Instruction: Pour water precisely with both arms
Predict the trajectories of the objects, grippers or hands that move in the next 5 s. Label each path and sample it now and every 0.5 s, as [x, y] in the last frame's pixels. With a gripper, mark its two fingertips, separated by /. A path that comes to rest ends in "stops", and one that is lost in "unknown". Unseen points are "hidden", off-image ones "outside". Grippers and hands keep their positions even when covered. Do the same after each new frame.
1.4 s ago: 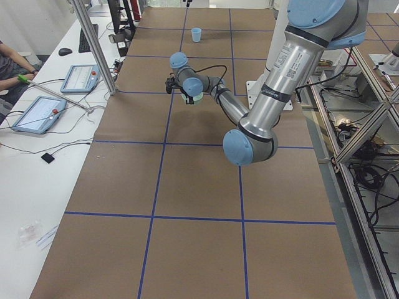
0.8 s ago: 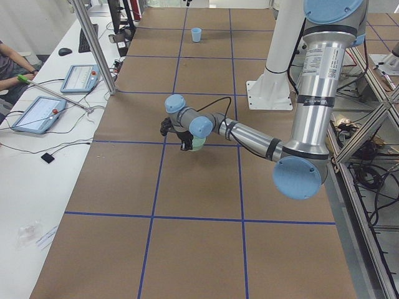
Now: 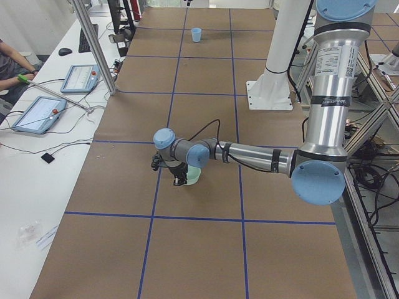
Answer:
robot's left gripper: [185, 183]/[186, 182] [181, 191]/[185, 178] [167, 197]/[173, 178] [157, 199]/[162, 179] [153, 202]/[159, 180] [166, 214]/[171, 191] [174, 215]/[179, 192] [173, 212]/[178, 189] [175, 213]/[178, 190] [177, 212]/[180, 189] [179, 208]/[181, 186]
robot's right gripper: [188, 6]/[185, 1] [188, 6]/[185, 1] [190, 4]/outside [194, 2]/outside [196, 3]/outside [197, 3]/outside [198, 4]/outside [198, 5]/outside [199, 5]/[200, 0] stops

